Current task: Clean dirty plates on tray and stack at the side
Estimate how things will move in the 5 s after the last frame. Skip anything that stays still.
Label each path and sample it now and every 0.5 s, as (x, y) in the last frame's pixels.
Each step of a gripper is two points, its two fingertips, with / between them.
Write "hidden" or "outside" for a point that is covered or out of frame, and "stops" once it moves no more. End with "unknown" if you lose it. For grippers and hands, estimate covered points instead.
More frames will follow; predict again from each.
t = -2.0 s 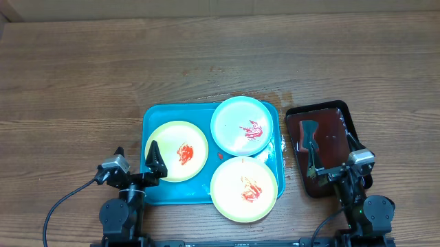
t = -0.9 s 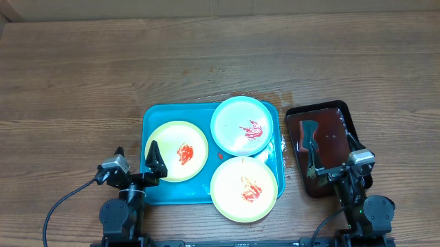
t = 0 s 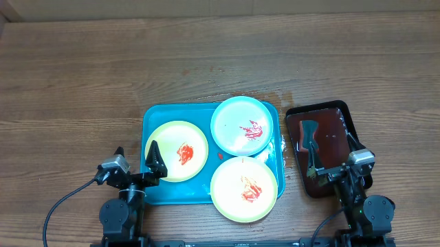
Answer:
robot's left gripper: (122, 148)/(153, 142) (122, 148)/(153, 142) (122, 148)/(153, 142) (122, 148)/(153, 142) (122, 148)/(153, 142) (122, 148)/(153, 142) (127, 147)/(159, 143) (123, 129)/(159, 126) (154, 116)/(186, 113) (165, 117)/(197, 116) (165, 119)/(197, 118)
robot's right gripper: (309, 144)/(346, 135) (309, 144)/(346, 135) (309, 144)/(346, 135) (309, 144)/(346, 135) (309, 144)/(346, 135) (313, 142)/(351, 135) (302, 148)/(336, 137) (297, 146)/(328, 132) (283, 133)/(305, 140) (289, 152)/(317, 169) (294, 145)/(323, 161)

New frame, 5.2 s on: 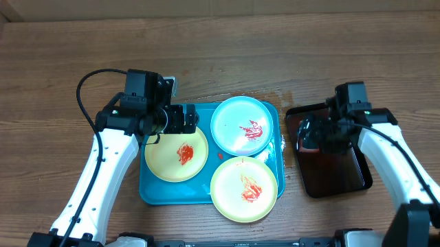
pink and green sponge: (309, 136) (309, 136) (310, 135) (310, 136) (310, 136) (310, 136) (311, 135) (317, 134) (325, 132) (329, 140) (327, 147)
robot's left gripper: (165, 119)/(197, 118) (165, 119)/(197, 118) (165, 119)/(197, 118) (165, 119)/(197, 118) (165, 119)/(197, 118) (165, 118)/(197, 118) (165, 118)/(197, 118) (171, 114)/(192, 114) (177, 122)/(177, 122) (157, 138)/(171, 138) (145, 148)/(162, 147)
robot's right gripper: (297, 134)/(324, 144) (302, 136)/(321, 141) (306, 137)/(315, 140) (305, 130)/(318, 133) (306, 131)/(317, 134) (310, 136)/(313, 137) (311, 138)/(311, 138) (313, 139)/(313, 139) (325, 131)/(325, 131) (332, 137)/(332, 137) (328, 149)/(328, 149)

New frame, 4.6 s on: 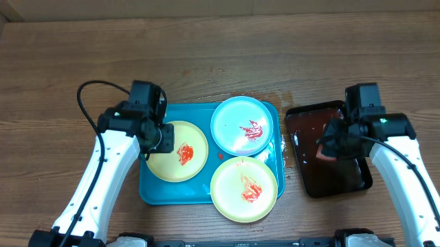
yellow plate with red sauce: (177, 151) (177, 151) (177, 151) (180, 147) (183, 143) (184, 140) stops
pink and green sponge: (329, 143) (326, 148) (326, 150) (320, 146) (314, 142) (284, 145) (220, 151) (193, 144) (186, 148) (182, 149) (178, 150)
robot's left gripper: (156, 143)/(168, 143) (143, 152)/(159, 149) (142, 149)/(156, 146) (146, 147)/(160, 145) (155, 144)/(156, 143) (156, 142)/(157, 142) (157, 141)/(157, 141) stops
robot's right gripper: (331, 143)/(331, 143) (327, 149)/(327, 149) (327, 151)/(327, 151) (329, 160)/(329, 160) (328, 158)/(328, 158) (284, 139)/(284, 139) (220, 156)/(220, 156) (191, 147)/(191, 147) (185, 148)/(185, 148) (197, 138)/(197, 138) (202, 146)/(202, 146)

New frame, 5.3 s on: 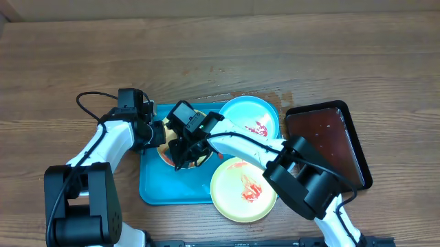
pink and green sponge: (175, 151) (182, 140) (194, 127) (204, 135) (203, 142) (196, 141) (192, 139) (188, 129) (197, 119) (198, 129) (181, 146)
robot's right gripper: (178, 162)/(178, 162) (178, 139)/(178, 139) (202, 128)/(202, 128) (215, 138)/(215, 138) (199, 152)/(199, 152) (199, 143)/(199, 143) (192, 140)/(192, 140) (180, 133)/(180, 133) (207, 116)/(207, 116) (207, 131)/(207, 131) (179, 151)/(180, 151)

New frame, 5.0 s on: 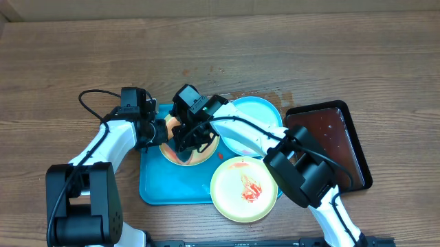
yellow plate with red sauce: (189, 136) (189, 136) (189, 136) (189, 136) (189, 136) (190, 135) (192, 134) (181, 124) (174, 127) (183, 126) (199, 122)
pink and green sponge: (181, 146) (200, 134) (208, 124) (221, 117) (242, 123) (263, 121) (277, 113) (295, 106) (308, 115) (317, 119) (323, 114)
robot's left gripper: (160, 137)/(160, 137) (160, 138)/(160, 138) (160, 138)/(160, 138) (160, 137)/(160, 137) (161, 137)/(161, 137) (162, 137)/(163, 137) (165, 139)/(165, 139) (150, 127)/(150, 127) (140, 130)/(140, 130) (146, 129)/(146, 129) (156, 121)/(156, 121)
robot's right gripper: (179, 151)/(180, 151) (207, 133)/(207, 133) (217, 128)/(217, 128) (215, 114)/(215, 114) (251, 119)/(251, 119) (271, 114)/(271, 114) (284, 108)/(284, 108) (298, 101)/(298, 101) (313, 109)/(313, 109) (322, 127)/(322, 127) (323, 127)/(323, 127)

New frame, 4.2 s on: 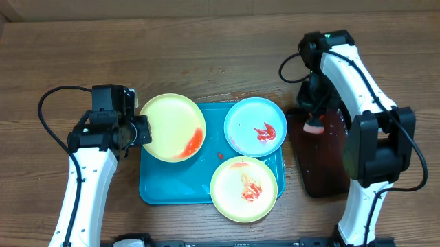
yellow plate with red sauce: (173, 128) (189, 124) (206, 121) (226, 117) (258, 114) (291, 110) (313, 107) (318, 104) (320, 102) stops
pink and green sponge: (314, 122) (320, 117) (325, 112) (332, 107) (348, 105) (363, 102) (372, 102) (374, 105) stops
robot's left gripper: (140, 130)/(140, 130) (149, 130)/(150, 130) (168, 114)/(168, 114) (191, 113)/(191, 113) (229, 113)/(229, 113) (269, 90)/(270, 90) (291, 90)/(292, 90) (309, 87)/(309, 87) (304, 79)/(304, 80) (305, 76)/(305, 76) (304, 75)/(304, 75)
robot's right gripper: (318, 119)/(319, 119) (323, 127)/(323, 127) (324, 127)/(324, 127) (336, 92)/(336, 92) (364, 94)/(364, 94) (366, 100)/(366, 100) (375, 107)/(375, 107) stops

